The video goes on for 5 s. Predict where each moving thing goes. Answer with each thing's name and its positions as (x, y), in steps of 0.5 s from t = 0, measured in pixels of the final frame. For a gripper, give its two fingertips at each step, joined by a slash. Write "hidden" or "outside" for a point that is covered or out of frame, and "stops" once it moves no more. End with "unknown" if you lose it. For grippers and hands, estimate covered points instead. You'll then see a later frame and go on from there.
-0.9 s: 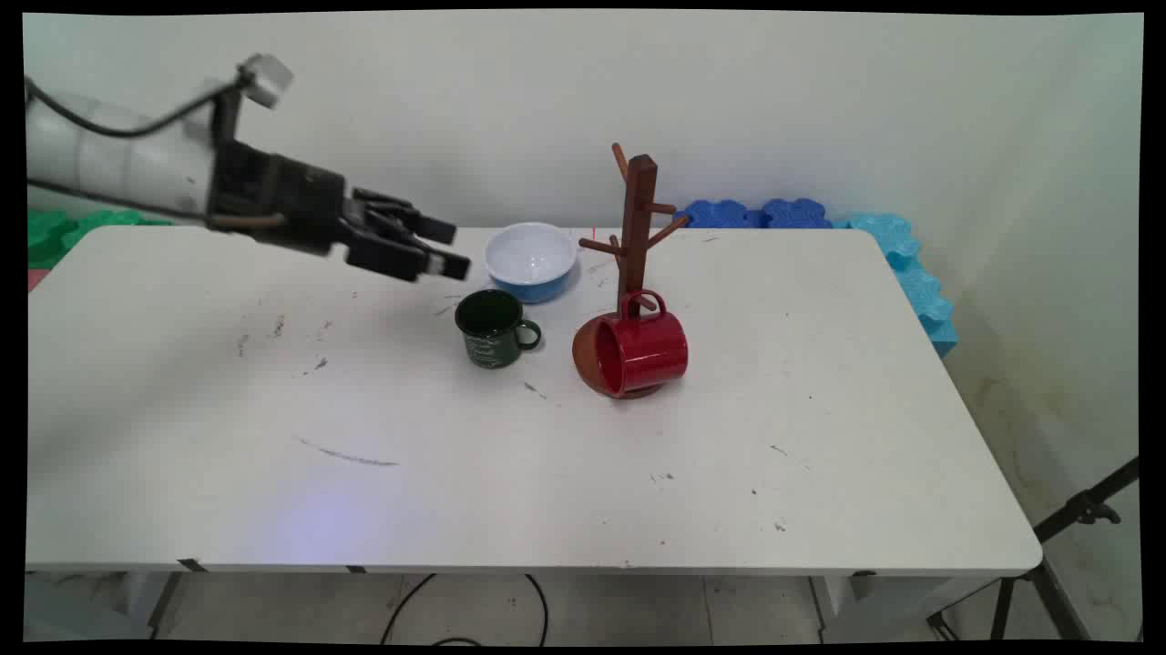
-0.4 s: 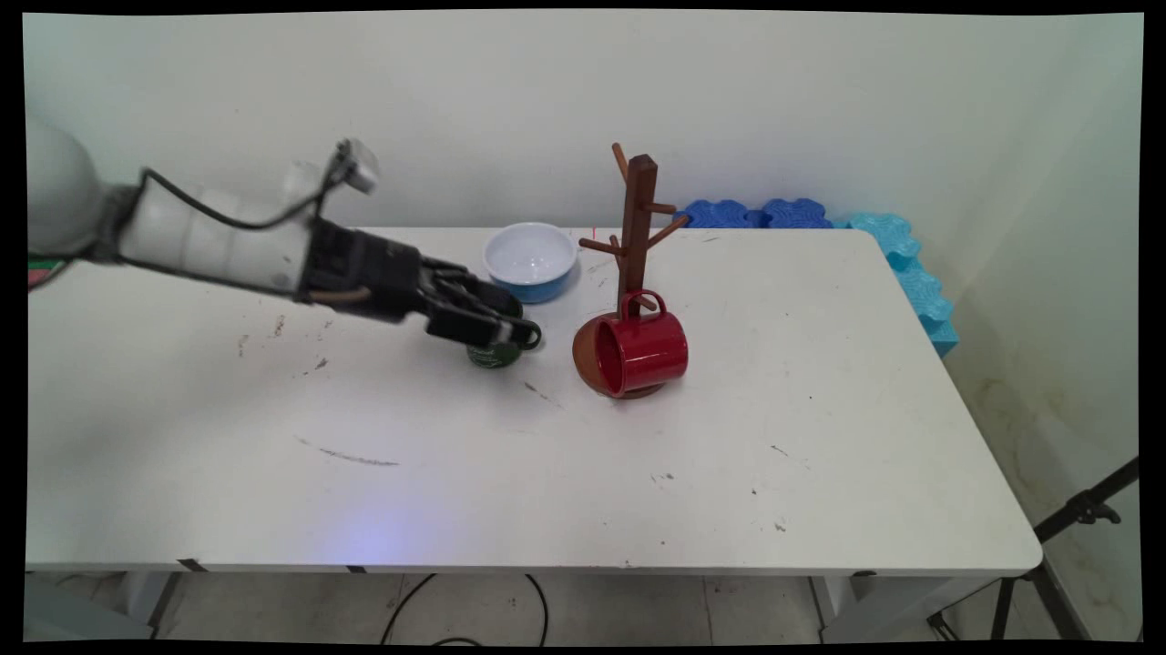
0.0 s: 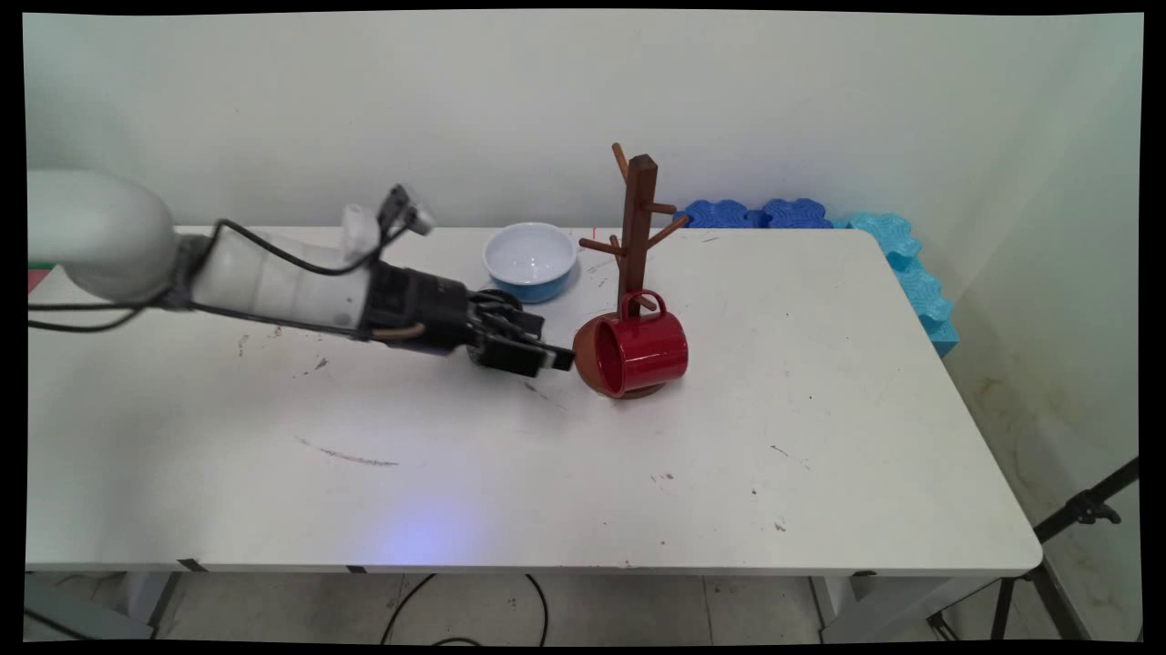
red mug: (641, 348) (641, 348) (641, 348) (641, 347) (642, 340) (638, 337) (647, 337) (656, 337) (651, 340) (610, 335) (541, 318)
black robot gripper: (574, 360)/(554, 329) (612, 378)/(592, 348) (640, 383)/(620, 354) (660, 379)/(641, 352) (662, 365)/(655, 356) (656, 362)/(651, 353) (663, 363)/(657, 353) (668, 364)/(663, 353) (660, 368)/(656, 357) (616, 366)/(613, 355) (541, 349)/(541, 338)

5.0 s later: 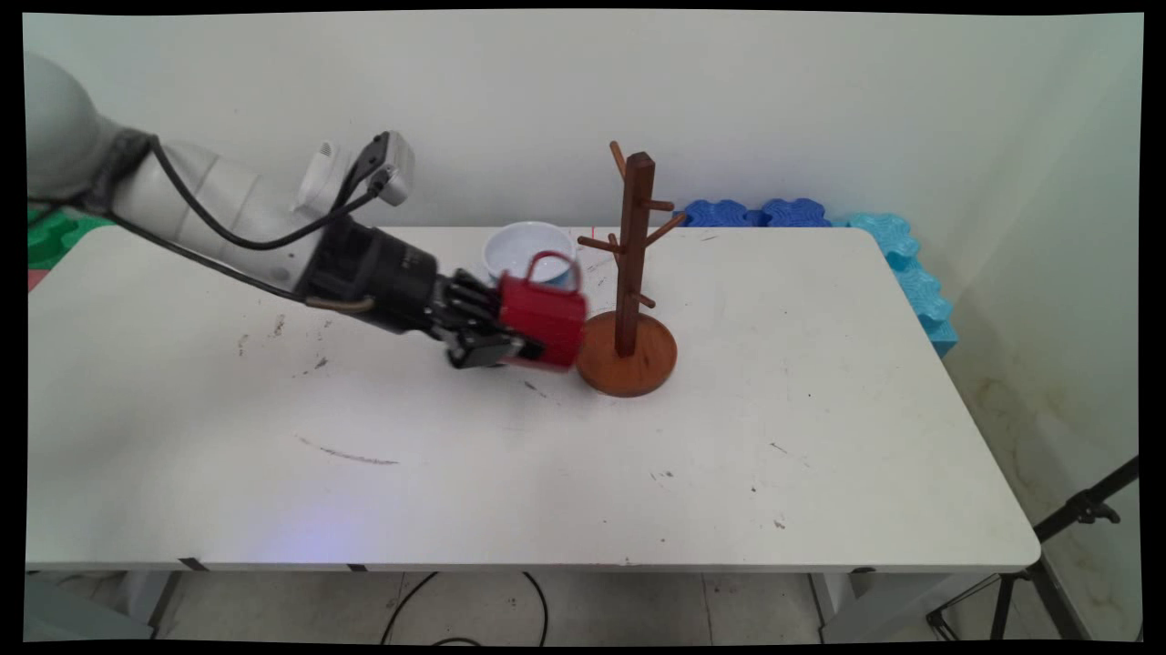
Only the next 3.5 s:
red mug: (541, 318) (478, 335) (488, 355) (488, 363) (486, 368) (491, 372) (501, 378) (510, 384)
black robot gripper: (541, 349)/(541, 338) (469, 368)/(471, 357) (474, 386)/(478, 375) (473, 395)/(478, 385) (473, 401)/(479, 390) (479, 405)/(484, 394) (489, 416)/(496, 394) (497, 429)/(510, 389)

